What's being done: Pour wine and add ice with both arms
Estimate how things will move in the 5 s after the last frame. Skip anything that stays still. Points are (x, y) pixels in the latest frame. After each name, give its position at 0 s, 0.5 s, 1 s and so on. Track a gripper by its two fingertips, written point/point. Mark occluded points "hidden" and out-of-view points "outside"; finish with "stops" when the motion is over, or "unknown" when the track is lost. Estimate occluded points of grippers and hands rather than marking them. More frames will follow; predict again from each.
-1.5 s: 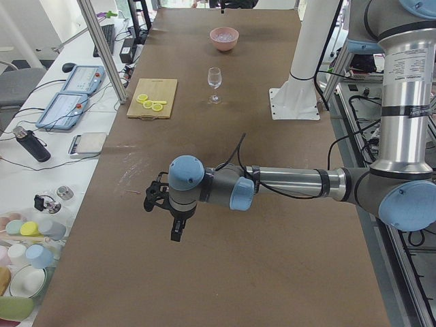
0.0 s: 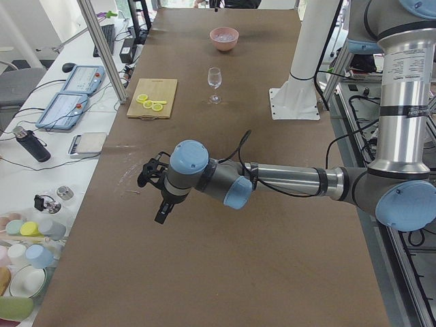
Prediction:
robot's left gripper: (161, 218)/(174, 196) (153, 208)/(169, 187) (150, 190)/(167, 172) (159, 179)/(174, 161) (164, 172)/(178, 157) (178, 170)/(189, 155) (188, 170)/(197, 155) (186, 170)/(193, 155) (181, 171)/(188, 157) stops

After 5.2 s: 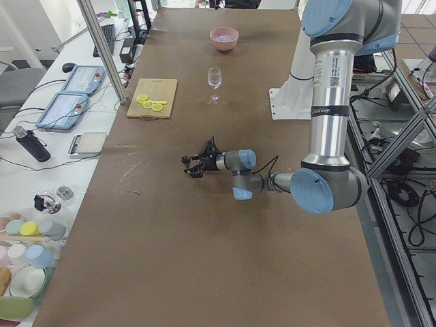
steel jigger: (187, 166) (187, 166) (187, 166) (187, 166) (187, 166) (187, 166) (187, 166) (187, 166) (186, 162) (185, 159) (186, 147)
robot's left gripper: (185, 171)/(191, 159) (185, 172)/(191, 161) (185, 171)/(190, 160) (184, 170)/(189, 160) (184, 171)/(189, 161) (184, 172)/(189, 161) (183, 171)/(188, 161) (182, 172)/(187, 163) (183, 169)/(184, 166) (182, 164)/(183, 161) (183, 150)/(185, 147)

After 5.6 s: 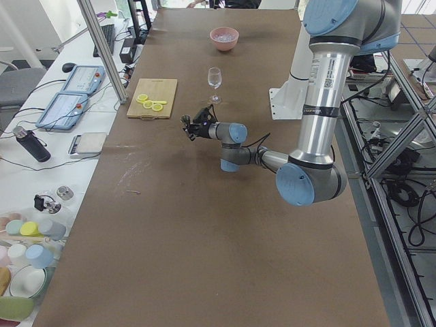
steel jigger: (187, 127) (195, 114) (203, 102) (208, 90) (212, 79) (213, 77) (213, 75) (214, 74) stops
robot's left gripper: (184, 129)/(186, 127) (191, 120)/(194, 118) (200, 106)/(204, 106) (205, 94)/(209, 93) (211, 82)/(214, 81) (212, 79)/(215, 79) stops

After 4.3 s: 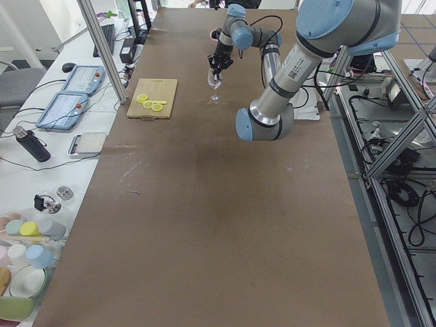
steel jigger: (215, 72) (215, 71) (214, 71) (213, 70) (212, 70) (210, 69) (210, 68) (211, 68) (212, 67) (211, 67) (203, 73)
robot's left gripper: (214, 75)/(217, 76) (213, 77)/(217, 78) (212, 79)/(215, 79) (210, 76)/(214, 76) (208, 75)/(212, 76) (206, 74)/(210, 75) (206, 71)/(210, 72) (207, 71)/(211, 73) (208, 70)/(212, 72) (208, 69)/(211, 70) (200, 75)/(204, 76)

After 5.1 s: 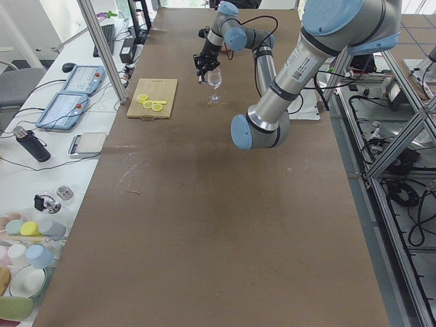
steel jigger: (201, 74) (191, 88) (188, 100) (183, 114) (173, 131) (173, 143) (180, 151) (186, 159) (188, 161) stops
robot's left gripper: (198, 77)/(202, 77) (186, 93)/(190, 92) (185, 104)/(188, 102) (181, 119)/(183, 117) (167, 134)/(170, 131) (172, 153)/(174, 150) (179, 160)/(181, 156) (183, 163)/(184, 160) (185, 164)/(187, 161) (186, 166)/(188, 162) (187, 171)/(194, 158)

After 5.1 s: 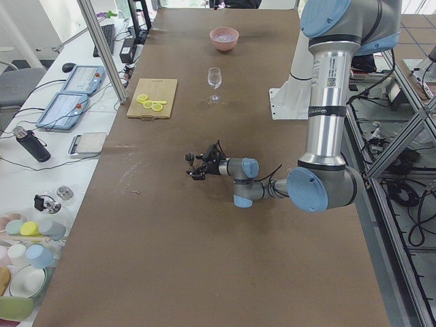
robot's left gripper: (187, 172)/(196, 158) (189, 173)/(197, 159) (198, 182)/(207, 168) (207, 185)/(218, 171) (195, 184)/(206, 171) (168, 185)/(182, 170) (154, 189)/(170, 175) (158, 203)/(172, 184) (179, 229)/(187, 206) (185, 230)/(190, 206) (184, 227)/(190, 203)
robot's right gripper: (216, 10)/(216, 4) (216, 10)/(216, 4) (216, 10)/(216, 4) (216, 10)/(216, 4) (216, 10)/(216, 4) (216, 10)/(216, 4) (216, 10)/(215, 4) (216, 10)/(215, 4) (215, 10)/(215, 4) (214, 10)/(214, 4) (216, 21)/(217, 16)

